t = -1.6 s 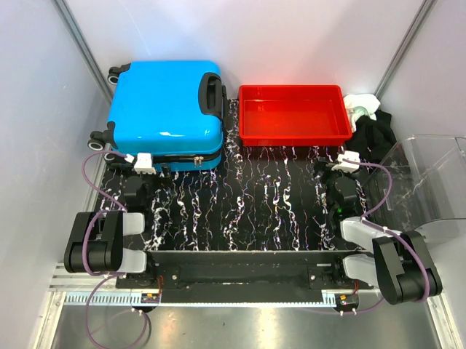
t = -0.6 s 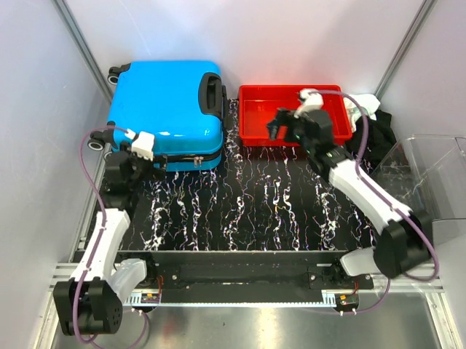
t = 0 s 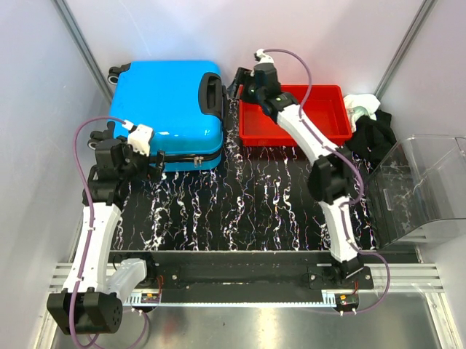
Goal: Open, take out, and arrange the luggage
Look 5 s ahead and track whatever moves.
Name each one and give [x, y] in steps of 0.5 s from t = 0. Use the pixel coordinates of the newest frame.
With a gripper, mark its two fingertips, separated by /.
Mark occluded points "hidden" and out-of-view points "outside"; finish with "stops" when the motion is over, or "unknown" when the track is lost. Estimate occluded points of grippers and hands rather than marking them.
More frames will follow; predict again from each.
blue hard-shell suitcase: [167, 116] [167, 116] [167, 116] [171, 121] [181, 142] [181, 160] stops
robot's left gripper: [138, 157]/[163, 166] [138, 159]/[164, 167] [137, 158]/[163, 166] [136, 157]/[162, 165] [146, 155]/[170, 166] [158, 156]/[179, 169] [160, 155]/[181, 168] [157, 154]/[179, 167] stops
robot's right gripper: [225, 91]/[242, 94] [211, 102]/[224, 101] [210, 101]/[224, 100] [215, 106]/[222, 106] [228, 132]/[236, 131] [228, 152]/[237, 150] [240, 175]/[256, 168] [222, 234]/[238, 223] [209, 225]/[225, 220] [212, 223]/[221, 221] [214, 222]/[224, 220]

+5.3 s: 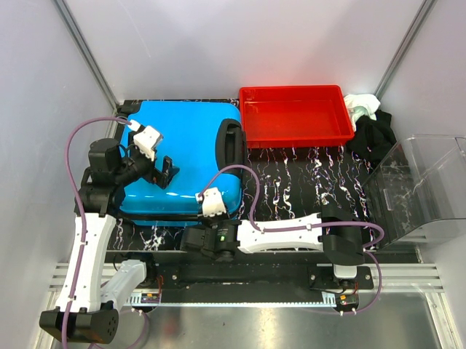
robot's right gripper: [214, 221]/[224, 219] [211, 221]/[219, 219] [215, 221]/[222, 219] [221, 219]/[228, 217] [224, 223]/[234, 219] [217, 223]/[229, 220] [218, 226]/[226, 224] [217, 226]/[226, 223] [218, 225]/[227, 222] [219, 222]/[225, 220] [219, 218]/[219, 218]

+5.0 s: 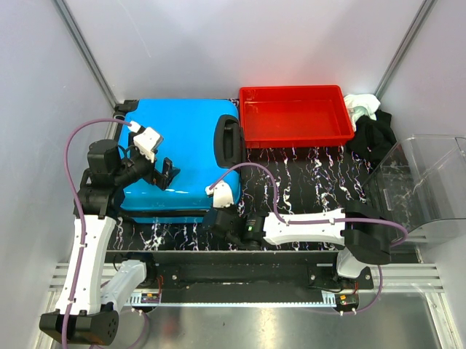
robot's right gripper: [219, 218]/[219, 218] [220, 218]/[220, 218] [228, 214]/[228, 214] [224, 213]/[228, 212] [221, 212]/[227, 210] [222, 211]/[227, 210] [227, 214]/[235, 214] [227, 214]/[236, 211] [228, 215]/[235, 211] [216, 211]/[224, 208] [221, 211]/[228, 209]

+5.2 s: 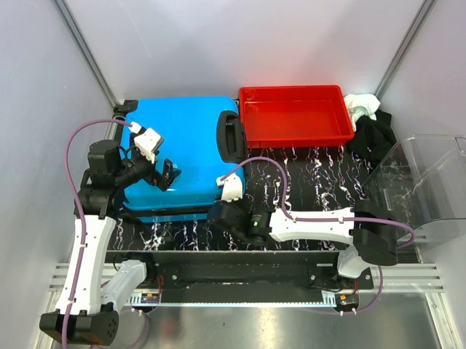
robot's left gripper: [159, 153]/[180, 170] [159, 153]/[180, 170] [159, 153]/[181, 170] [160, 153]/[181, 170] [160, 153]/[181, 170] [160, 153]/[181, 170] [160, 153]/[181, 170] [159, 153]/[180, 170] [171, 155]/[190, 173] [215, 151]/[229, 173] [233, 122]/[252, 133]
robot's right gripper: [221, 211]/[229, 209] [221, 210]/[228, 208] [221, 211]/[228, 210] [227, 215]/[236, 213] [226, 215]/[234, 212] [225, 216]/[232, 213] [220, 216]/[228, 213] [224, 213]/[224, 213] [230, 211]/[230, 211] stops

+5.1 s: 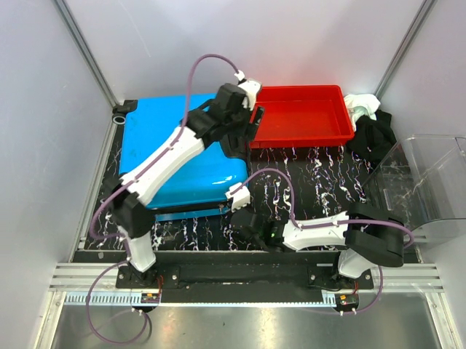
robot's left gripper: [235, 122]/[254, 130] [231, 136]/[249, 139] [239, 141]/[242, 141] [237, 141]/[243, 141] stops
robot's right gripper: [231, 210]/[231, 210] [234, 211]/[234, 211] [236, 210]/[236, 210] [236, 208]/[241, 205] [228, 208]/[238, 204] [226, 211]/[235, 208] [223, 212]/[231, 208] [222, 211]/[229, 208] [223, 209]/[227, 207] stops

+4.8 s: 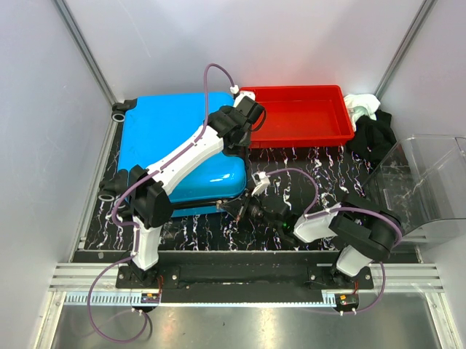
blue hard-shell suitcase: [181, 153] [181, 153] [180, 154] [178, 158] [175, 162] [171, 170] [167, 175] [164, 179] [164, 179] [162, 178] [160, 177]
robot's left gripper: [236, 139]/[242, 139] [236, 137]/[242, 138] [235, 139]/[242, 140] [233, 145]/[240, 148] [232, 155]/[238, 158] [217, 183]/[223, 188] [199, 197]/[203, 204] [190, 209]/[190, 209] [159, 164]/[164, 169] [75, 187]/[78, 188] [71, 204]/[72, 204]
robot's right gripper: [224, 206]/[224, 206] [235, 205]/[235, 205] [244, 203]/[244, 203] [248, 201]/[248, 201] [246, 195]/[246, 195] [249, 176]/[249, 176] [247, 171]/[247, 171] [243, 163]/[243, 163] [239, 161]/[239, 161] [234, 158]/[234, 158] [231, 158]/[231, 158]

